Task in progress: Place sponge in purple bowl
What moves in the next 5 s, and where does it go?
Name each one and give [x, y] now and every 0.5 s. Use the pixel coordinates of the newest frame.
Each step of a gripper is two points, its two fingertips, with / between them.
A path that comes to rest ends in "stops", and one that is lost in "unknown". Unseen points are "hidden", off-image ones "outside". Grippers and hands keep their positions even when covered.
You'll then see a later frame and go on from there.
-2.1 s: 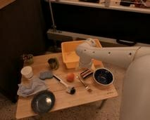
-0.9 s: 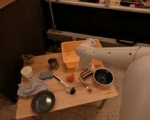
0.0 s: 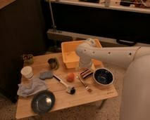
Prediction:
robot's right gripper: [77, 69]/[93, 71] [64, 73]/[80, 70] [49, 78]/[64, 68] [44, 80]/[59, 67] [47, 79]/[56, 64] [49, 79]/[56, 63] [46, 73]/[50, 57] [42, 74]/[43, 58] [44, 75]/[44, 61] [42, 75]/[41, 62] [44, 77]/[42, 65]

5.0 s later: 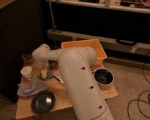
blue-grey sponge: [46, 75] [46, 75] [46, 75] [46, 76] [46, 74] [49, 69] [62, 63] [80, 67] [99, 74] [111, 81] [116, 84]
robot's right gripper: [44, 77]/[42, 65] [44, 80]/[42, 68] [45, 79]/[44, 72] [45, 78]/[45, 75] [44, 74]/[43, 71] [47, 66]/[47, 62] [63, 62]/[64, 58] [80, 65]/[81, 61] [97, 71]/[98, 67] [112, 80]/[115, 77] [113, 81]/[116, 79]

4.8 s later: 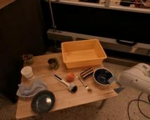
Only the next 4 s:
blue-grey sponge: [116, 84] [115, 84] [117, 82] [120, 74] [117, 73] [106, 78] [103, 75] [105, 75] [107, 75]
robot's right gripper: [113, 81]/[116, 79] [113, 81]/[116, 78] [115, 79]/[118, 76] [118, 69]/[121, 67] [114, 71]/[117, 69] [100, 77]/[102, 74] [100, 72]/[102, 70] [101, 76]/[107, 68] [101, 77]/[108, 67]

